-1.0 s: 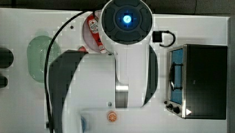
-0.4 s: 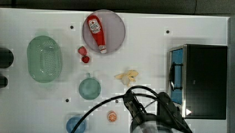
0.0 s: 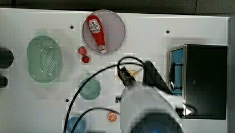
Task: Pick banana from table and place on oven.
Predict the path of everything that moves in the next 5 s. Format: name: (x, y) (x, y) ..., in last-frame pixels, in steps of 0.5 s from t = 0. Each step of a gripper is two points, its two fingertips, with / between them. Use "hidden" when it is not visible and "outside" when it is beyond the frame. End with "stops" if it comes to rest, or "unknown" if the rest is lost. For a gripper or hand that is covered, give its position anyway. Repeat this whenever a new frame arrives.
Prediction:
peeled yellow banana: (127, 77) (127, 77) hidden (129, 78) (131, 77) (130, 73) (139, 70) (166, 74) (194, 79) (210, 81) (207, 81)
gripper: (141, 98)/(127, 77) (134, 91)/(124, 75) (131, 87)/(121, 73) (132, 87)/(124, 75) (131, 80)/(128, 75) (131, 81)/(127, 75) (135, 75)/(130, 67) (155, 69)/(150, 59) (202, 81)/(196, 73) (221, 92)/(216, 85) (219, 89)/(209, 77)

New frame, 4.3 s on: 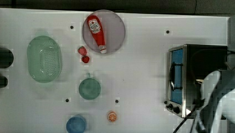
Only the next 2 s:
peeled yellow banana: (212, 81) (208, 81) (204, 81) (202, 81) (202, 81)
gripper: (221, 89)/(216, 82) (220, 88)/(213, 80) (218, 88)/(205, 74) (213, 88)/(197, 72) (169, 83)/(153, 63)

